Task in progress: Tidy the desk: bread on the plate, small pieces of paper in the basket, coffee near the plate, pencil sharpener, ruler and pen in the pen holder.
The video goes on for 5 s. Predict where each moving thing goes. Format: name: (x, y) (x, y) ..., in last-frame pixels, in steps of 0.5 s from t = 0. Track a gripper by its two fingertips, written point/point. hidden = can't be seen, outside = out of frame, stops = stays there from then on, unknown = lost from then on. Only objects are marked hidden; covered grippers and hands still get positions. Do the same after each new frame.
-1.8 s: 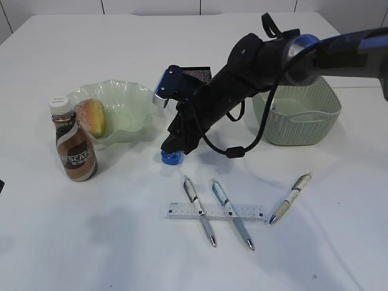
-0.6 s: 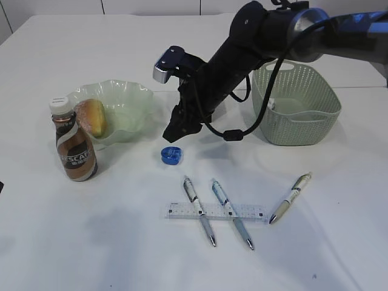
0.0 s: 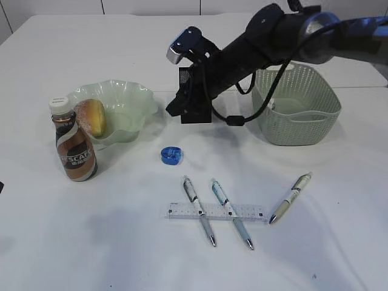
robot's right gripper: (173, 110)/(181, 97) (171, 125)/(179, 113) (171, 142)/(176, 130) (170, 141)/(176, 130) (172, 142)/(177, 130) (171, 144)/(178, 130) (184, 157)/(191, 141) (172, 143)/(181, 127) (174, 159)/(182, 143) stops

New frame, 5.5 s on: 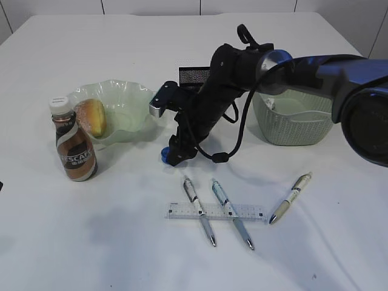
blue pencil sharpener: (172, 156) (172, 156) (172, 154) (172, 153) (171, 152) (166, 136) (161, 104) (171, 83) (181, 62) (187, 59) (189, 68)
robot's right gripper: (171, 161)/(179, 144) (172, 161)/(179, 144) (174, 158)/(179, 147) (174, 158)/(179, 147) (174, 158)/(179, 147) (170, 144)/(175, 133) (163, 110)/(168, 98) (160, 91)/(167, 80) (180, 67)/(189, 57) (190, 62)/(201, 53) (190, 77)/(200, 69)

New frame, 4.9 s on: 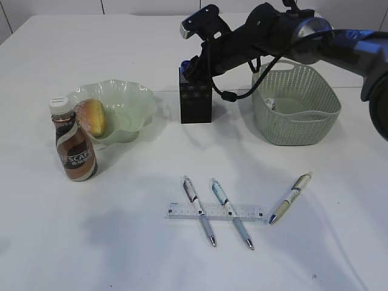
robot's right gripper: (190, 75)/(200, 67) (191, 76)/(201, 68) (194, 73)/(204, 65) (192, 72)/(203, 64) (191, 73)/(204, 63) (190, 60)/(204, 50) (190, 36)/(205, 27) (226, 32)/(245, 26) (255, 36)/(281, 37) (265, 86)/(294, 89) (301, 160)/(322, 160)

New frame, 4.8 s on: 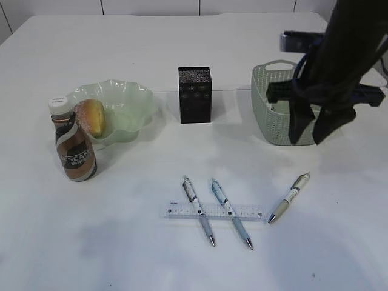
robot's right gripper: (287, 132)/(309, 133) (311, 188)/(333, 190) (312, 169)/(334, 177) (318, 156)/(339, 165) (289, 164)/(314, 179) (286, 165)/(309, 180) (304, 148)/(331, 164) (328, 149)/(359, 165) (310, 156)/(335, 172) (310, 161)/(336, 177) (292, 182)/(316, 201)

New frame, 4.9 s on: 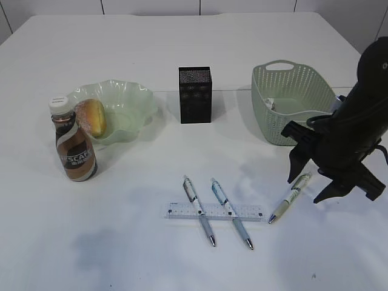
robot's right gripper: (293, 179)/(317, 198) (284, 175)/(306, 192) (298, 177)/(321, 193) (301, 177)/(323, 192) (297, 168)/(319, 183) (295, 177)/(316, 190) (286, 176)/(310, 182) (239, 186)/(257, 177) (235, 197)/(245, 181) (235, 198)/(240, 181) (235, 198)/(240, 181)

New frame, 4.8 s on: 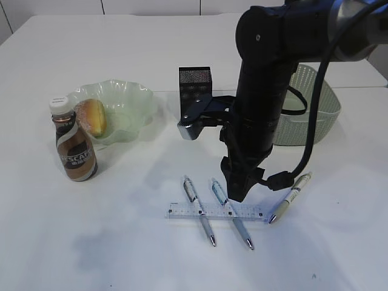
robot's right gripper: (235, 198)/(240, 181) (236, 198)/(240, 181) (240, 198)/(242, 179) (230, 203)/(231, 182) (223, 206)/(224, 184) (193, 200)/(196, 178) (180, 215)/(183, 192) (180, 220)/(182, 197) (176, 218)/(178, 196) (174, 217)/(176, 193) (175, 226)/(178, 202)

